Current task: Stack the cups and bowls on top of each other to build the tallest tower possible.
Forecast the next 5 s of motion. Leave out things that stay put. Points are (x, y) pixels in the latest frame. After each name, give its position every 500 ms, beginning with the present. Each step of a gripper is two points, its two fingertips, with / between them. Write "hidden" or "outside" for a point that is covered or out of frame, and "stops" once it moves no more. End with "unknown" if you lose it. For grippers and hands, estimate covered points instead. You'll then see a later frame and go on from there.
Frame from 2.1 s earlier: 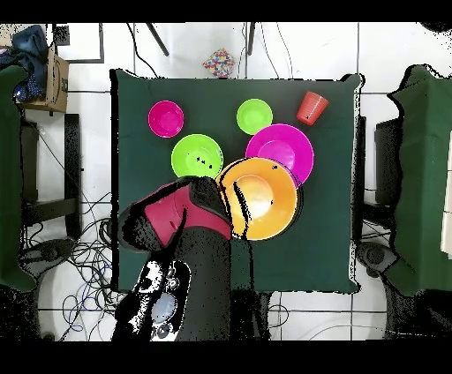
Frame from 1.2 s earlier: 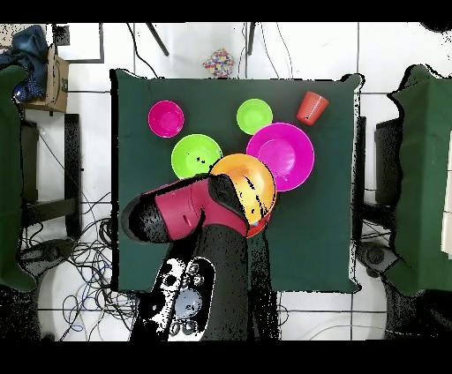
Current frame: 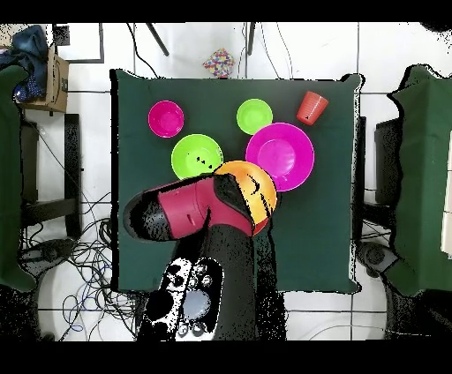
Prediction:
gripper: (215, 181)/(230, 182) (231, 172)/(247, 175) (226, 167)/(241, 168) (248, 177)/(264, 179) (280, 193)/(296, 195) (252, 194)/(267, 192) (234, 190)/(247, 187) (251, 193)/(265, 190) (269, 187)/(284, 186) (271, 183)/(287, 183) (253, 182)/(269, 180)

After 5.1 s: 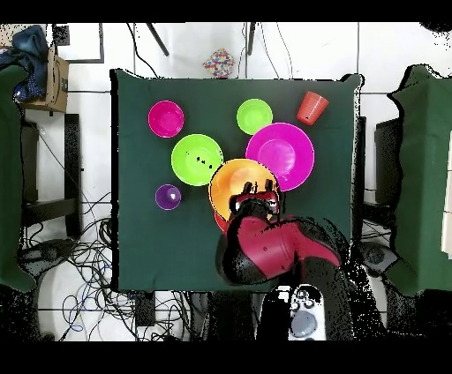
large orange bowl: (244, 193) (244, 193) (244, 193) (245, 193) (245, 193) (245, 193) (245, 193) (246, 194) (248, 194) (251, 193) (256, 192)
gripper: (253, 182)/(268, 180) (247, 187)/(261, 184) (255, 194)/(269, 191) (267, 187)/(282, 185) (272, 181)/(288, 180) (266, 181)/(281, 179) (260, 189)/(275, 187) (265, 197)/(280, 195) (268, 201)/(283, 199) (270, 204)/(284, 201) (274, 207)/(287, 204)

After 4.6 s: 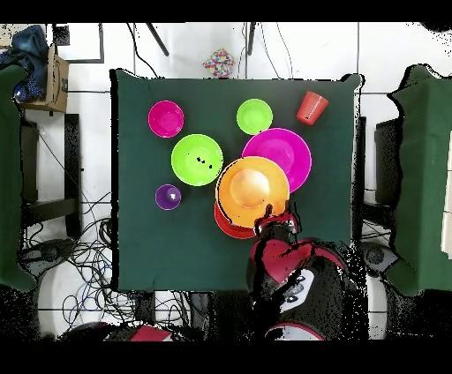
large orange bowl: (252, 193) (256, 192) (251, 192) (245, 193) (245, 193) (246, 193) (246, 193) (247, 191) (245, 184) (240, 183) (239, 188)
gripper: (271, 204)/(284, 202) (274, 207)/(287, 204) (271, 200)/(285, 197) (267, 187)/(281, 184) (262, 188)/(276, 185) (267, 193)/(280, 190) (268, 194)/(281, 191) (268, 193)/(282, 190) (264, 192)/(277, 189) (257, 190)/(270, 188) (253, 195)/(267, 192)

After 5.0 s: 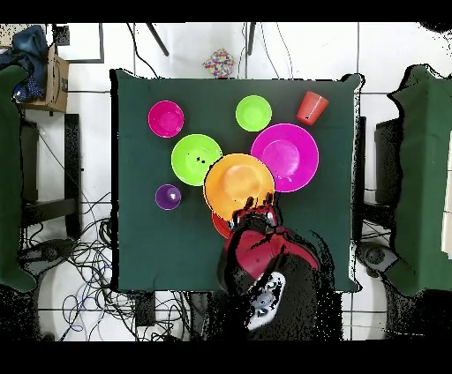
large orange bowl: (239, 188) (239, 186) (239, 186) (239, 187) (239, 186) (244, 184) (254, 180) (259, 176) stops
gripper: (253, 194)/(266, 191) (244, 206)/(258, 204) (234, 197)/(249, 196) (242, 176)/(257, 175) (251, 165)/(266, 164) (276, 175)/(291, 174) (290, 184)/(304, 183) (293, 185)/(307, 184) (294, 186)/(308, 185) (294, 183)/(309, 185) (281, 201)/(295, 209)

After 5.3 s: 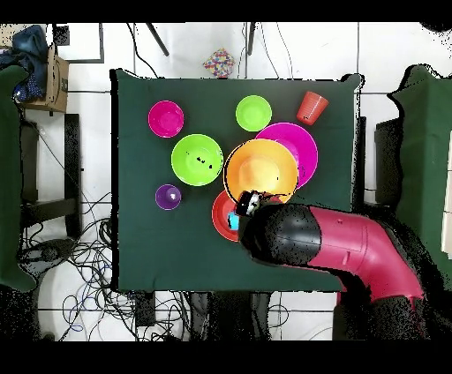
gripper: (257, 198)/(273, 204) (239, 178)/(256, 183) (180, 166)/(197, 168) (130, 173)/(147, 174) (133, 182)/(148, 182) (158, 194)/(171, 194) (171, 198)/(184, 198) (181, 200)/(193, 200) (179, 201)/(191, 200) (174, 199)/(183, 199) (178, 189)/(178, 189)

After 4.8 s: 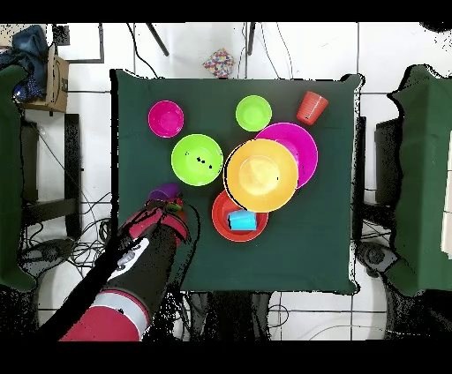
purple cup: (165, 195) (165, 190) (172, 187) (177, 186) (171, 180) (177, 181) (197, 190) (205, 194) (225, 196) (238, 199) (235, 203)
gripper: (177, 191)/(177, 191) (178, 184)/(178, 184) (189, 182)/(189, 182) (199, 184)/(199, 184) (189, 174)/(189, 174) (199, 177)/(199, 177) (218, 185)/(218, 185) (226, 189)/(226, 189) (243, 190)/(243, 190) (258, 193)/(258, 193) (250, 197)/(250, 197)

